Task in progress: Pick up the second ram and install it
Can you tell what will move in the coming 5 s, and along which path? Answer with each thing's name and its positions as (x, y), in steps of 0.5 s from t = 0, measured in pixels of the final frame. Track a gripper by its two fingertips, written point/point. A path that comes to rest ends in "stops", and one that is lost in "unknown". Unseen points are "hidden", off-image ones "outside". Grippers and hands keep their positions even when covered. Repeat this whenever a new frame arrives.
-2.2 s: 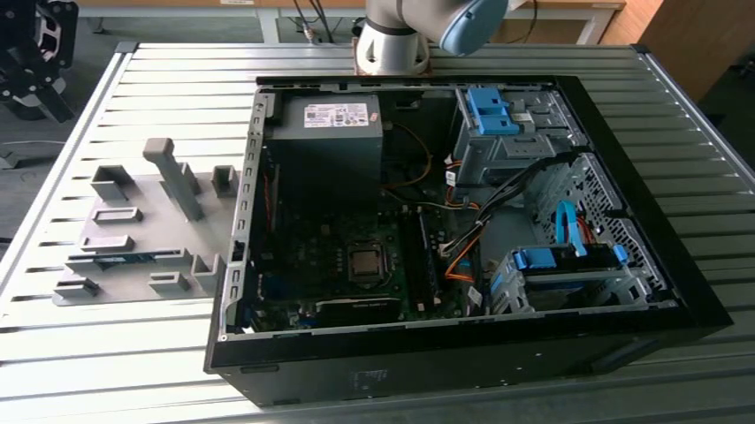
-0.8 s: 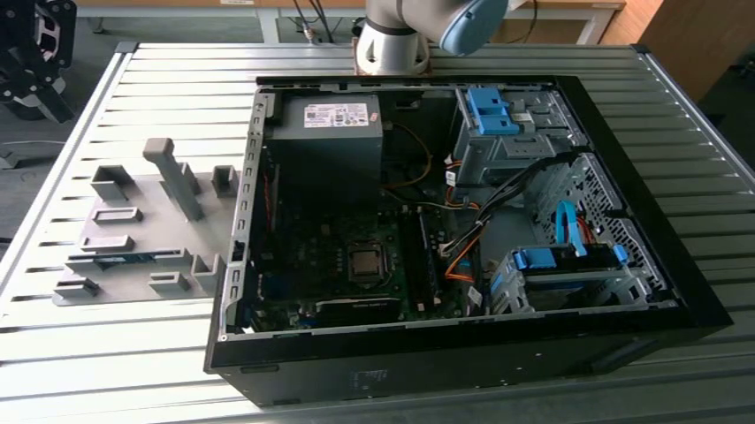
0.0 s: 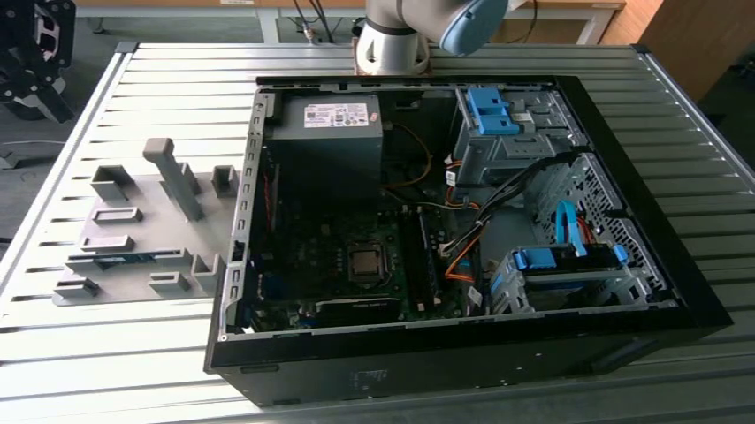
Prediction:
gripper: (65, 122)/(65, 123) (65, 123)/(65, 123) (65, 123)/(65, 123) (65, 123)/(65, 123) (65, 123)/(65, 123) (65, 124)/(65, 124) (67, 126)/(66, 127) (66, 129)/(66, 130) (66, 135)/(65, 136) (68, 139)/(68, 140) (62, 155)/(62, 155)

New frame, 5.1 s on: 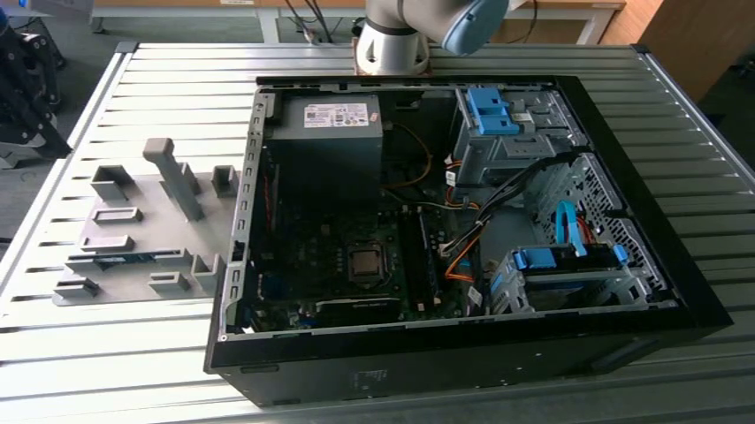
gripper: (62, 157)/(62, 157) (64, 164)/(64, 165) (71, 163)/(63, 177) (76, 165)/(62, 189) (80, 171)/(67, 195) (83, 174)/(70, 198) (83, 175)/(70, 199) (84, 177)/(71, 201) (87, 181)/(74, 205) stops

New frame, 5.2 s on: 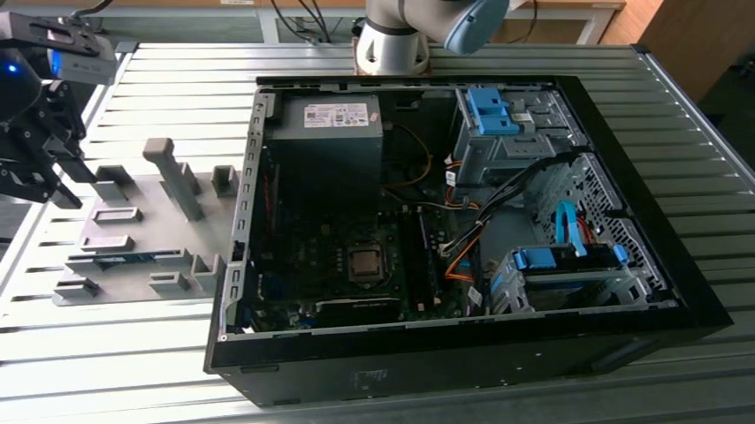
gripper: (89, 186)/(76, 210) (89, 187)/(77, 211) (91, 189)/(78, 213) (92, 190)/(79, 214) (92, 191)/(80, 215) (94, 196)/(82, 219) (98, 203)/(86, 227) (101, 208)/(90, 232) (103, 214)/(92, 238) (104, 219)/(95, 243) (108, 223)/(99, 247)

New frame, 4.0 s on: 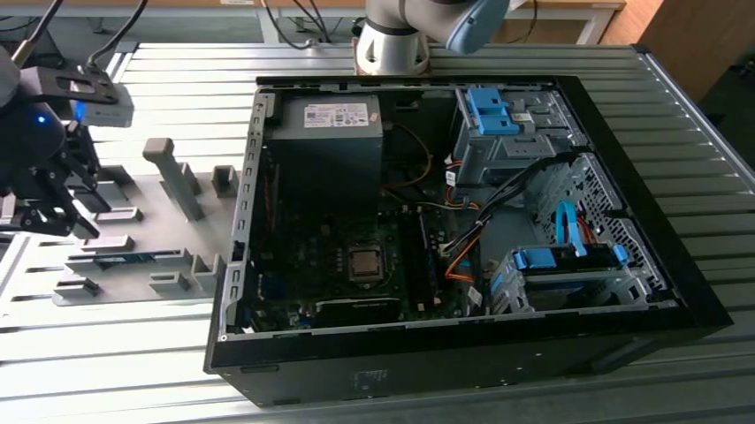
gripper: (103, 214)/(92, 238) (104, 219)/(95, 243) (108, 223)/(99, 247) (111, 227)/(102, 251) (112, 228)/(103, 251) (113, 232)/(105, 255) (117, 236)/(108, 259) (118, 240)/(110, 263) (119, 242)/(111, 265) stops

